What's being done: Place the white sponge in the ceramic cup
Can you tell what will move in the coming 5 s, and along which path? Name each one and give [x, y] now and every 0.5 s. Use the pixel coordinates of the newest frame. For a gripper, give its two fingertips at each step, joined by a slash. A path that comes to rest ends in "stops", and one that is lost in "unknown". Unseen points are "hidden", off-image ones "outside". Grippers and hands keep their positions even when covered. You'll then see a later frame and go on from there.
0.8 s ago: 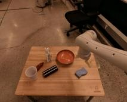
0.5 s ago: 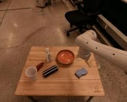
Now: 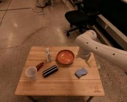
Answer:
blue sponge: [81, 73] [81, 73] [81, 73] [81, 73] [81, 73] [81, 73] [81, 73] [80, 73] [80, 72] [78, 71] [72, 70]
robot's right gripper: [88, 66]/[75, 58] [88, 66]/[75, 58] [88, 66]/[75, 58] [87, 67]/[74, 59] [84, 72]/[73, 65] [83, 74]/[75, 65] [83, 76]/[75, 67] [82, 77]/[78, 70] [80, 72]/[79, 71] [76, 69]/[76, 68] [68, 67]/[67, 67]

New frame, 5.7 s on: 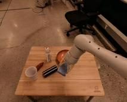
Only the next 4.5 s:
blue sponge: [63, 69] [61, 70] [52, 71] [41, 71] [34, 71] [30, 71] [28, 71] [28, 71] [30, 70] [31, 70]
robot's right gripper: [62, 68]/[61, 67] [59, 69]/[58, 68] [49, 70]/[48, 69] [39, 71]/[38, 70] [32, 70]/[31, 70] [28, 70]/[28, 69] [27, 71]/[24, 69] [32, 73]/[22, 67] [36, 70]/[24, 63] [39, 68]/[26, 60]

